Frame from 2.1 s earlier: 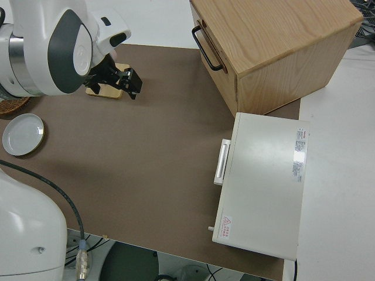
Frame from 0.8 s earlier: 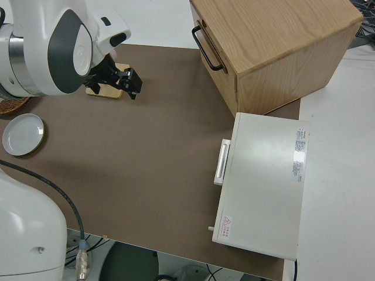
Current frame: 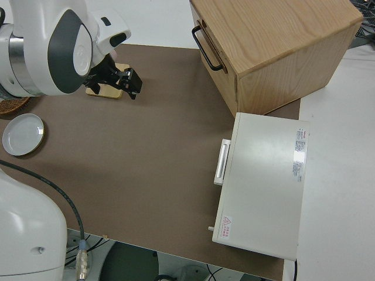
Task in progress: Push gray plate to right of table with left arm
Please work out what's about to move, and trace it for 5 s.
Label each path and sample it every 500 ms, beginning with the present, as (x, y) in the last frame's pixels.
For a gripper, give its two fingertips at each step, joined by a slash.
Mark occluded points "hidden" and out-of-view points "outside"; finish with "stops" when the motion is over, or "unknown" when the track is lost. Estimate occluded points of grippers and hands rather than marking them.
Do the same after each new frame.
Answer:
gray plate: (23, 135) (23, 135) (23, 135) (23, 135) (23, 135) (23, 135) (23, 137) (23, 139) (25, 139) (26, 140) (33, 142)

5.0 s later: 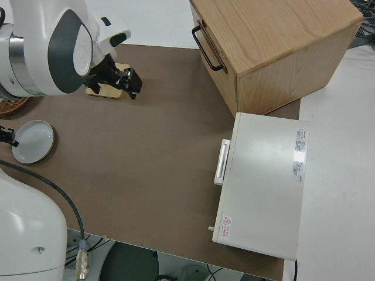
gray plate: (33, 142) (44, 143) (54, 144) (64, 145) (74, 147) (86, 151) (96, 155) (106, 158) (113, 159) (116, 158) (117, 157)
left gripper: (18, 145)/(16, 146) (28, 146)/(27, 148) (38, 148)/(37, 149) (48, 149)/(47, 151) (57, 152)/(56, 153) (68, 155)/(67, 157) (78, 159)/(76, 161) (87, 163)/(86, 164) (95, 162)/(94, 164) (100, 161)/(94, 165) (97, 154)/(82, 159)

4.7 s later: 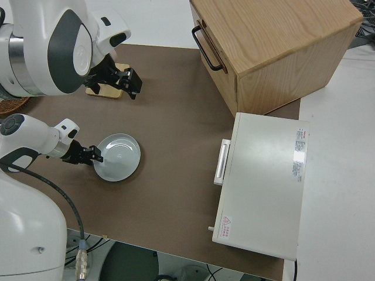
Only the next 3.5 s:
left gripper: (103, 160)/(94, 165) (92, 149)/(72, 153) (77, 136)/(55, 140) (61, 123)/(39, 126) outside outside outside outside

